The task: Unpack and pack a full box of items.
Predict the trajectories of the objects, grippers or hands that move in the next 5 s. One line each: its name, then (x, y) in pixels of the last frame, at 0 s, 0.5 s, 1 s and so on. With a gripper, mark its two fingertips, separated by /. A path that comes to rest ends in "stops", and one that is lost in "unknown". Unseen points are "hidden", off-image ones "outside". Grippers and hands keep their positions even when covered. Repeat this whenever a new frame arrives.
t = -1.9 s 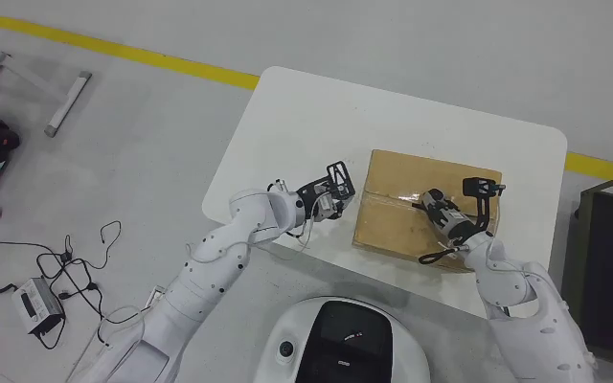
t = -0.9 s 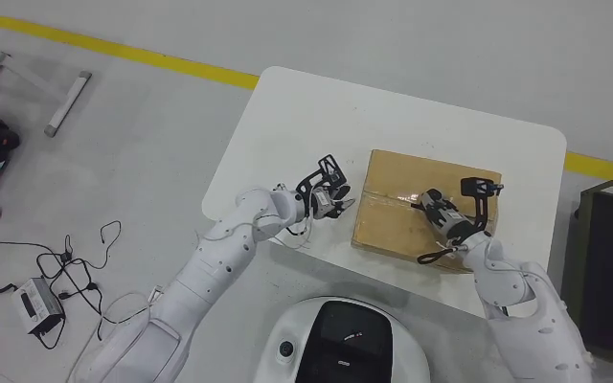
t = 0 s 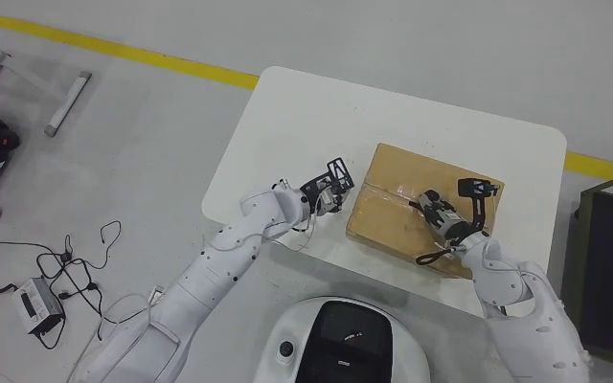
brown cardboard box: (425, 210) (425, 210) (425, 210) (425, 210) (423, 210) (419, 208) (416, 207) (414, 207) (413, 205) (411, 203) (410, 201)
left gripper: (349, 191)/(346, 189) (347, 189)/(344, 186) (353, 191)/(343, 180) (356, 189)/(342, 177) (351, 185)/(346, 180) (346, 183)/(341, 178) (344, 181)/(339, 176) (343, 179)/(338, 175) (346, 173)/(342, 172) (348, 167)/(343, 166) (346, 163)/(342, 162)

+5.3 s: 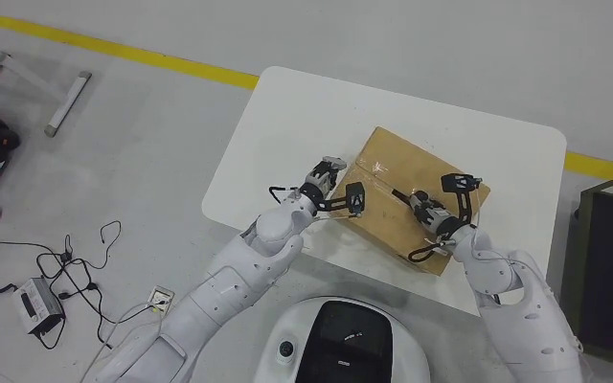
left gripper: (346, 163)/(341, 161) (344, 164)/(339, 163) (343, 161)/(338, 159) (342, 158)/(338, 155) (341, 155)/(336, 148) (334, 155)/(328, 133) (325, 153)/(321, 136) (331, 152)/(327, 141) (337, 152)/(333, 146) (341, 151)/(337, 141) (339, 154)/(335, 118)
right gripper: (411, 195)/(417, 193) (416, 186)/(423, 184) (407, 188)/(414, 186) (398, 191)/(405, 189) stops

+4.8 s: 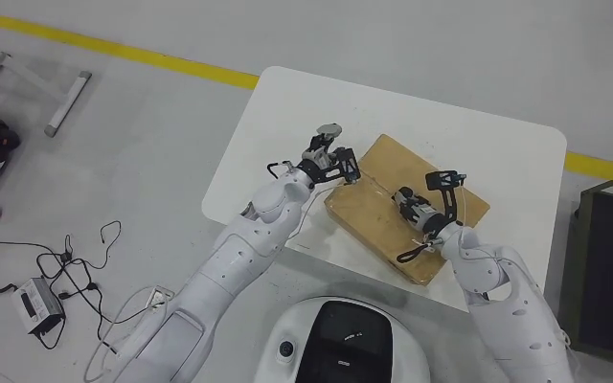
left gripper: (339, 153)/(336, 125) (340, 154)/(332, 107) (346, 152)/(336, 102) (352, 150)/(340, 97) (368, 155)/(360, 101) (384, 164)/(379, 112) (379, 169)/(363, 121) (375, 174)/(348, 130) (369, 175)/(335, 140) (359, 162)/(333, 154) (349, 148)/(331, 168)
right gripper: (394, 194)/(400, 191) (396, 191)/(402, 189) (401, 184)/(416, 183) (408, 181)/(426, 181) (435, 183)/(448, 183) (465, 177)/(479, 179) stops

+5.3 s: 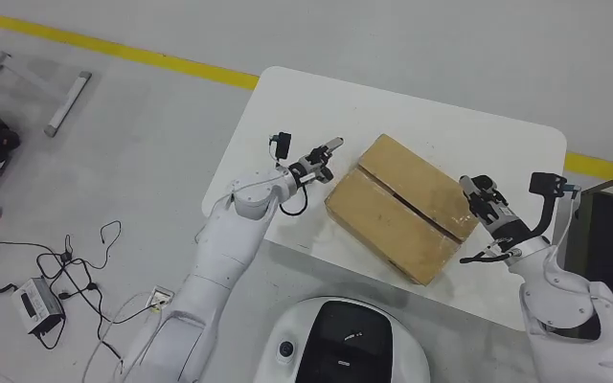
left gripper: (343, 140)/(330, 176) (344, 143)/(341, 168) (347, 148)/(346, 161) (347, 141)/(345, 148) (351, 128)/(349, 137) (355, 126)/(349, 137) (351, 133)/(334, 143) (351, 149)/(323, 142) (350, 162)/(315, 143) (349, 166)/(319, 155) (361, 187)/(338, 177)
right gripper: (462, 177)/(477, 179) (460, 176)/(475, 178) (452, 175)/(467, 176) (446, 173)/(459, 174) (437, 179)/(448, 179) (429, 189)/(436, 188) (424, 190)/(432, 189) (407, 195)/(414, 193) (394, 198)/(401, 195) (401, 197)/(408, 195) (411, 200)/(418, 198)

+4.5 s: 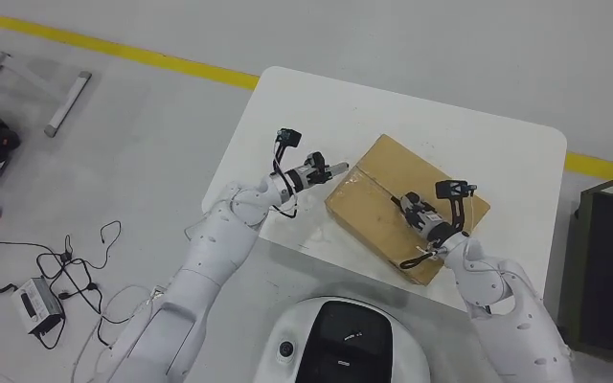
brown cardboard box: (407, 209) (412, 213) (421, 218) stops
left gripper: (349, 166)/(319, 155) (361, 187)/(338, 177) (359, 199)/(332, 177) (357, 207)/(327, 176) (355, 201)/(323, 175) (358, 205)/(326, 172) (357, 217)/(336, 178) (358, 212)/(350, 170) (357, 178)/(355, 176) (363, 171)/(356, 164) (375, 175)/(339, 136)
right gripper: (401, 197)/(408, 195) (411, 200)/(418, 198) (417, 205)/(423, 202) (421, 209)/(428, 206) (421, 208)/(428, 205) (419, 207)/(425, 205) (419, 206)/(425, 203) (419, 206)/(425, 203) (416, 207)/(422, 204) stops

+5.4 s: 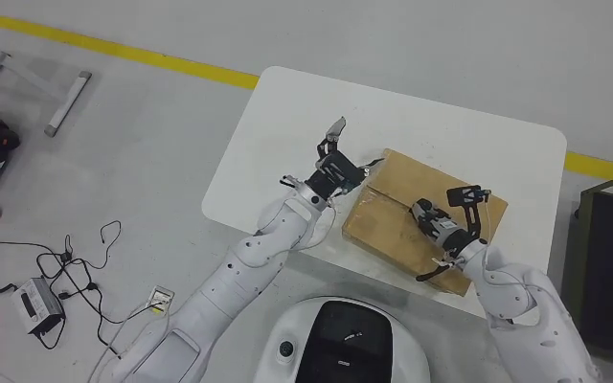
left gripper: (385, 159)/(344, 117) (402, 171)/(364, 124) (417, 197)/(383, 148) (412, 208)/(384, 160) (376, 189)/(340, 156) (376, 189)/(337, 164) (387, 189)/(354, 169) (391, 186)/(366, 171) (392, 189)/(370, 174) (403, 200)/(377, 180) (397, 194)/(366, 172)
right gripper: (413, 205)/(420, 202) (434, 198)/(442, 196) (468, 197)/(479, 195) (481, 195)/(493, 195) (469, 199)/(481, 197) (468, 198)/(480, 197) (470, 202)/(481, 200) (461, 206)/(470, 204) (445, 207)/(453, 205) (443, 207)/(450, 204) (451, 203)/(459, 201)

